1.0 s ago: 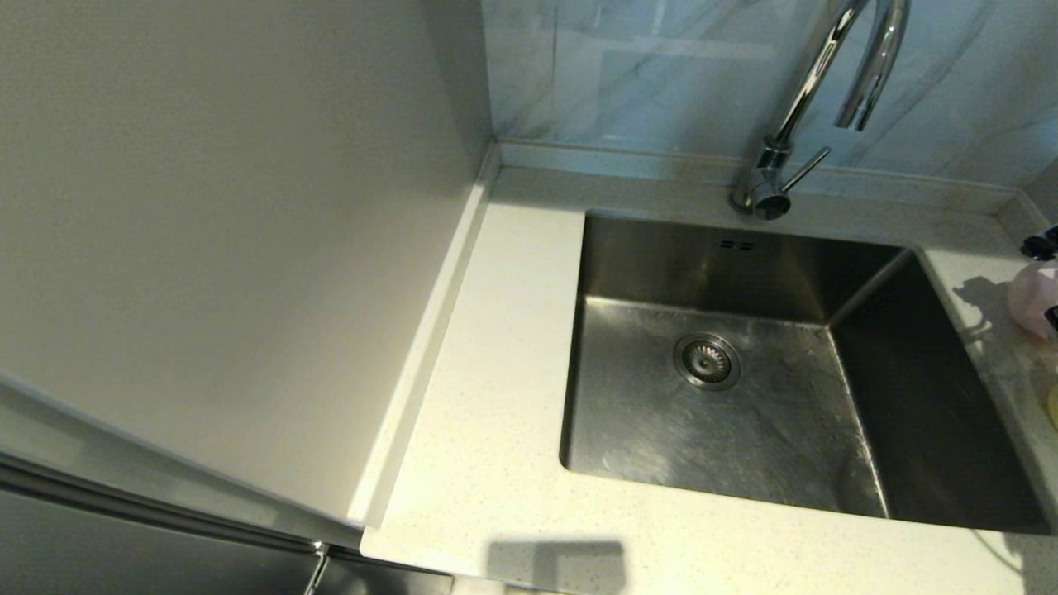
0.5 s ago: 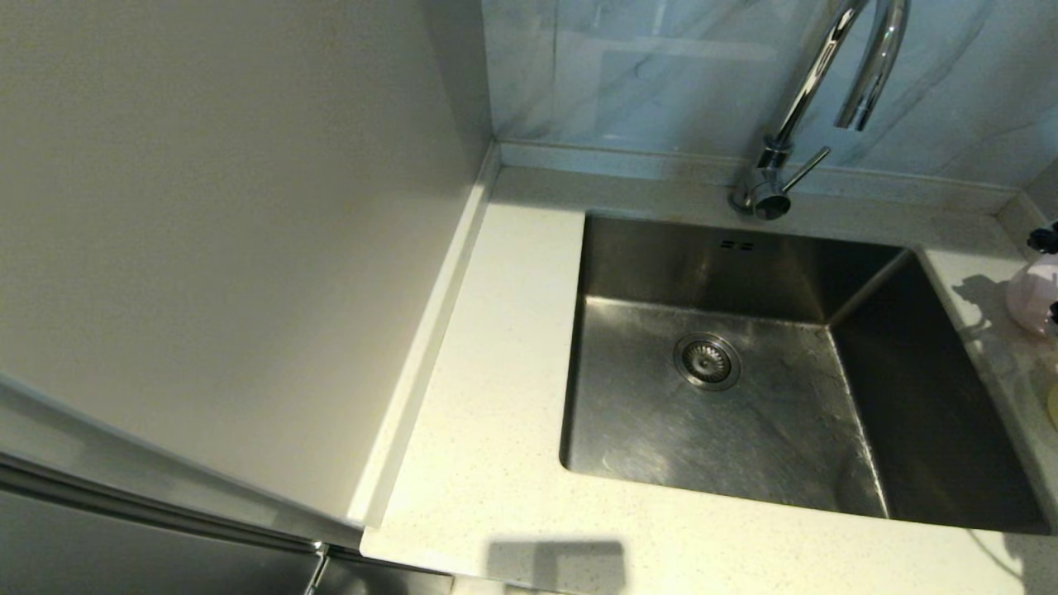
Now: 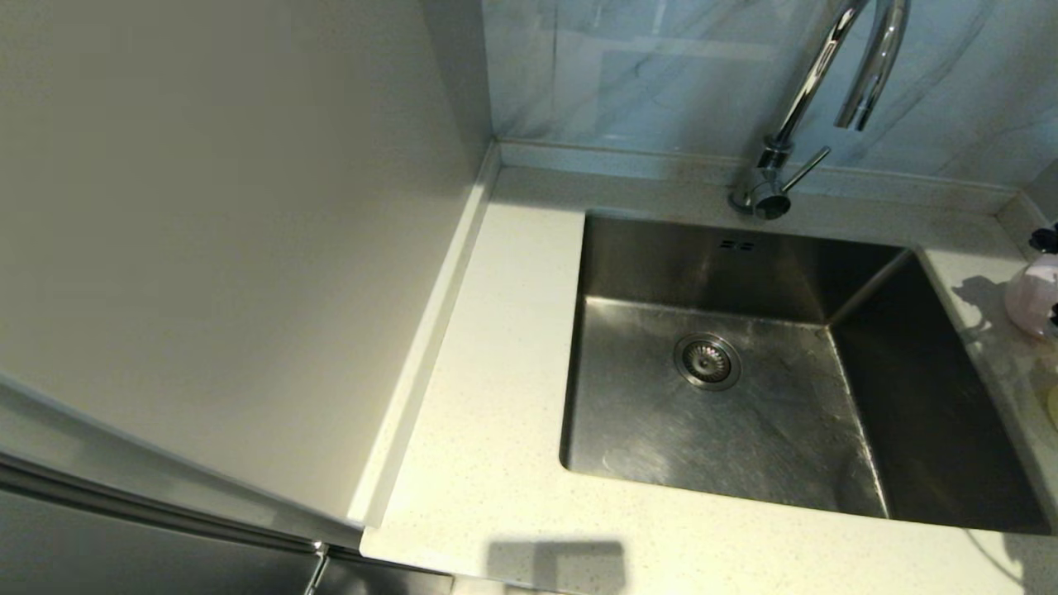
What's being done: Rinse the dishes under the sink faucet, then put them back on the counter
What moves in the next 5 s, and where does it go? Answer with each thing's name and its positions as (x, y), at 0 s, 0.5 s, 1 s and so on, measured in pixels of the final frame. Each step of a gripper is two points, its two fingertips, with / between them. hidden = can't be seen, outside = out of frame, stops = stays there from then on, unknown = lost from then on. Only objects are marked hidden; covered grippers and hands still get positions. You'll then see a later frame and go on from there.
pink bowl: (1037, 297) (1037, 316) (1035, 314) (1034, 310) (1033, 311) (1033, 322) stops
robot's right gripper: (1049, 337)/outside (1043, 356)/outside (1036, 364)/outside (1040, 354)/outside (1046, 347)/outside (1052, 343)/outside (1054, 335)/outside outside outside outside outside

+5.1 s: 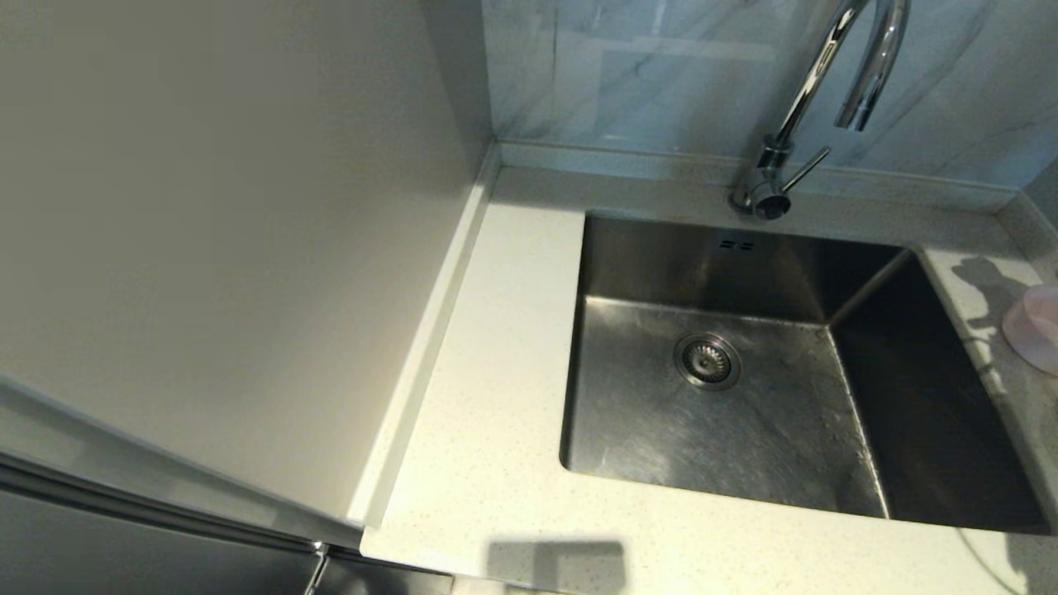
robot's right gripper: outside (1045, 260)/outside (1029, 213)/outside outside outside outside outside outside outside outside outside

